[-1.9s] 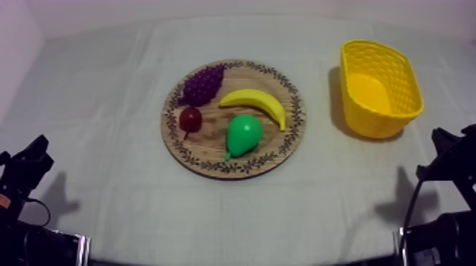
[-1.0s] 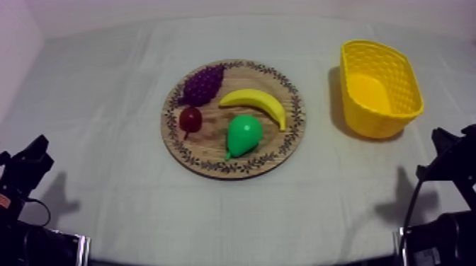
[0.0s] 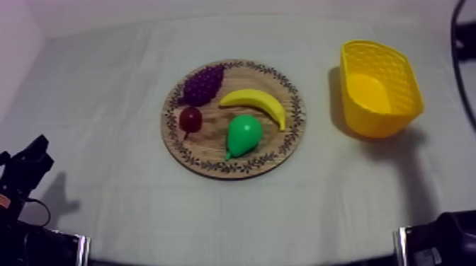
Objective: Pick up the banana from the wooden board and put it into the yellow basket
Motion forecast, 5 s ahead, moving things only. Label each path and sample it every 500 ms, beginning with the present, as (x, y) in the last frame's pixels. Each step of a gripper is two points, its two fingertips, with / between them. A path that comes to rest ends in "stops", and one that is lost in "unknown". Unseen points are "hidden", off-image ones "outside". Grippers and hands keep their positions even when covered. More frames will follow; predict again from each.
robot's right gripper: (454, 32)/(454, 32) outside (294, 24)/(295, 22) (271, 52)/(271, 47) (260, 80)/(261, 70) (260, 89)/(262, 67) (259, 109)/(262, 60) (256, 108)/(262, 63) (255, 113)/(261, 72) (255, 118)/(261, 77) (253, 120)/(260, 82)

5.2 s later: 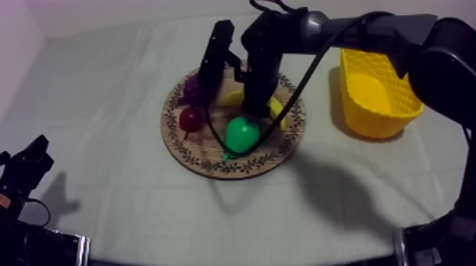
yellow banana: (257, 102) (259, 103) (259, 97) (273, 40) (332, 20) (402, 13) (400, 19) (390, 57) (388, 72) (385, 78) (382, 82)
robot's right gripper: (253, 117)/(260, 84) (256, 110)/(260, 94) (258, 110)/(261, 95) (264, 49)/(271, 32) outside (395, 12)/(410, 7) (392, 28)/(406, 24) (382, 61)/(396, 57) (379, 78)/(393, 74) (377, 84)/(392, 80) (373, 89)/(388, 85)

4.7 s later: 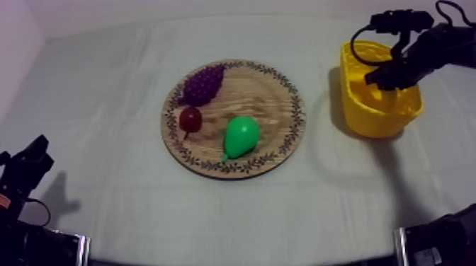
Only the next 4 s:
yellow banana: (384, 80) (381, 83) (377, 88) (373, 92) stops
robot's right gripper: (375, 87)/(389, 83) (372, 90)/(388, 86) (370, 91)/(391, 86) (365, 92)/(396, 85) (365, 82)/(397, 74) (401, 42)/(405, 41) (423, 92)/(424, 92) (422, 133)/(422, 133) (428, 136)/(428, 136)

